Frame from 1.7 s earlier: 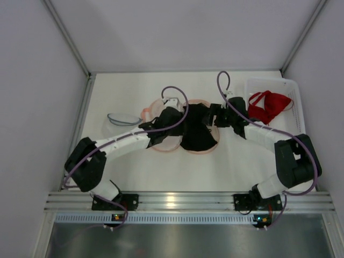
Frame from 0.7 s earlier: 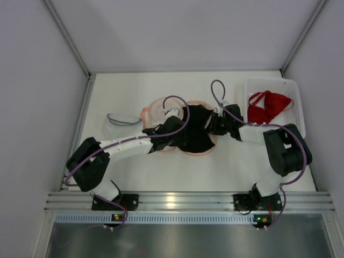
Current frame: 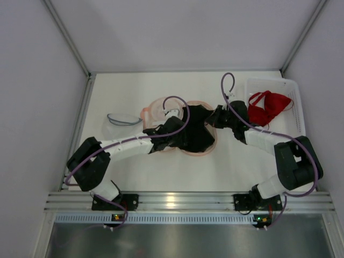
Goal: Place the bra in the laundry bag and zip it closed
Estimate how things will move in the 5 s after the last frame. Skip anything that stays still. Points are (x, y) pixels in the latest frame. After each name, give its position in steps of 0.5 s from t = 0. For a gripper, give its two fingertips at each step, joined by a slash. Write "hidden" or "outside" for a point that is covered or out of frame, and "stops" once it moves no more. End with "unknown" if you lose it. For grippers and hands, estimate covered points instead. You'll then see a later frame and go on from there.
robot's left gripper: (179, 142)/(187, 141) (181, 145)/(187, 145) (186, 141)/(191, 141) (182, 135)/(187, 134) (178, 140)/(184, 140) (181, 136)/(189, 135) (182, 140)/(189, 139) (184, 137)/(188, 137) (182, 136)/(182, 136) (177, 135)/(181, 135) (173, 118)/(185, 119)
robot's right gripper: (206, 120)/(206, 120) (206, 118)/(206, 118) (206, 118)/(206, 118) (204, 117)/(204, 117) (205, 128)/(205, 128) (201, 130)/(208, 131) (200, 124)/(210, 125) (203, 132)/(212, 133) (204, 130)/(213, 131) (205, 128)/(214, 130) (214, 100)/(223, 101)

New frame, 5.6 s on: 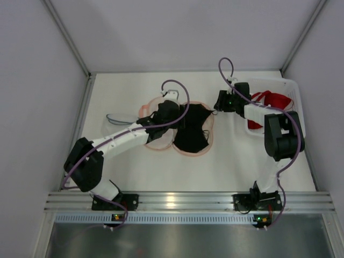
robot's left gripper: (172, 119)/(184, 120) (169, 118)/(186, 120) (164, 119)/(182, 119) (156, 121)/(174, 120) (157, 122)/(175, 121) (160, 123)/(177, 122) (160, 123)/(177, 122) (160, 123)/(177, 122) (160, 123)/(177, 122) (160, 123)/(177, 122) (163, 124)/(180, 124)
robot's right gripper: (214, 107)/(220, 107) (215, 112)/(216, 112) (208, 110)/(208, 110) (195, 113)/(195, 113) (196, 121)/(203, 121) (194, 111)/(209, 111) (206, 112)/(220, 113) (215, 123)/(223, 123) (217, 120)/(217, 120) (209, 118)/(209, 118) (205, 122)/(205, 122)

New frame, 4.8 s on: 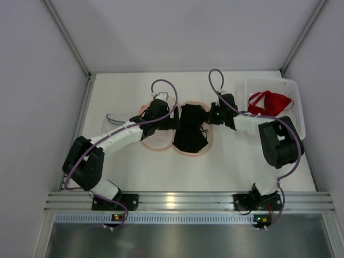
white mesh bag with grey trim: (121, 127) (121, 127) (121, 127) (121, 127) (121, 127) (121, 127) (121, 127) (121, 127) (117, 127) (111, 126) (109, 127)
robot's left gripper: (163, 124)/(180, 123) (164, 124)/(181, 124) (166, 125)/(182, 125) (166, 125)/(182, 125) (166, 125)/(183, 125) (147, 118)/(164, 114) (132, 120)/(147, 113) (148, 121)/(164, 118) (133, 128)/(147, 121) (134, 127)/(146, 120) (135, 125)/(143, 122)
robot's right gripper: (205, 120)/(205, 120) (205, 125)/(205, 125) (199, 124)/(199, 124) (199, 123)/(207, 124) (199, 118)/(211, 119) (205, 111)/(221, 111) (208, 117)/(224, 117) (206, 113)/(222, 114) (206, 111)/(222, 112) stops

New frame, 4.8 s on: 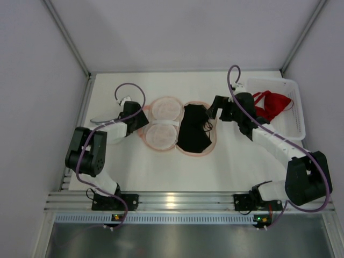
pink patterned laundry bag: (179, 126) (179, 126) (179, 126) (179, 126) (179, 126) (181, 125) (188, 123) (193, 125) (197, 128) (199, 128) (200, 128)
robot's left gripper: (137, 126)/(146, 121) (137, 125)/(144, 122) (136, 124)/(143, 122) (140, 123)/(140, 123) (141, 118)/(141, 118) (153, 107)/(153, 107) (180, 107)/(180, 107) (208, 118)/(208, 118) (219, 123)/(219, 123) (198, 121)/(212, 124) (188, 123)/(188, 123)
robot's right gripper: (207, 111)/(223, 112) (209, 112)/(225, 113) (211, 111)/(228, 113) (214, 109)/(231, 111) (215, 120)/(231, 123) (216, 119)/(233, 122) (226, 122)/(242, 128) (235, 119)/(250, 125) (249, 107)/(267, 115) (241, 113)/(258, 118) (219, 119)/(221, 119)

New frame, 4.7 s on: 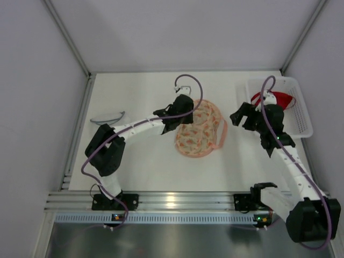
pink patterned laundry bag: (200, 128) (199, 128) (198, 127) (195, 126) (183, 128) (172, 131) (166, 133) (170, 133) (172, 131) (166, 129) (165, 128)
robot's left gripper: (188, 117)/(193, 117) (184, 121)/(184, 121) (183, 122)/(188, 122) (171, 120)/(184, 121) (160, 129)/(173, 129) (151, 130)/(165, 130) (160, 120)/(174, 123) (172, 128)/(181, 129) (172, 124)/(180, 119) (164, 108)/(176, 104) (157, 128)/(168, 126)
robot's right gripper: (231, 116)/(245, 119) (217, 123)/(218, 124) (211, 127)/(212, 127) (209, 124)/(209, 124) (190, 121)/(190, 121) (169, 113)/(171, 112) (199, 111)/(207, 110) (203, 129)/(211, 130) (202, 135)/(211, 136) (188, 146)/(196, 142) (178, 155)/(185, 151)

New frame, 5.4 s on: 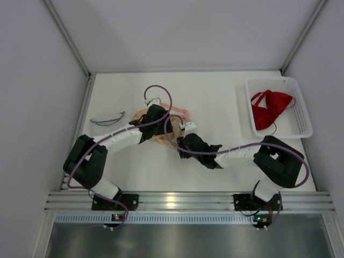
robot's left gripper: (160, 130)/(172, 128) (161, 132)/(172, 130) (161, 133)/(172, 130) (162, 133)/(172, 131) (163, 131)/(173, 130) (163, 132)/(174, 130) (163, 132)/(174, 131) (163, 131)/(174, 131) (166, 124)/(177, 125) (173, 139)/(182, 139) (175, 145)/(180, 145)
robot's right gripper: (178, 149)/(183, 147) (179, 151)/(184, 149) (183, 146)/(183, 146) (186, 148)/(186, 148) (176, 153)/(182, 149) (177, 151)/(182, 148) (180, 150)/(185, 147) (183, 146)/(183, 146) (185, 147)/(185, 147) stops

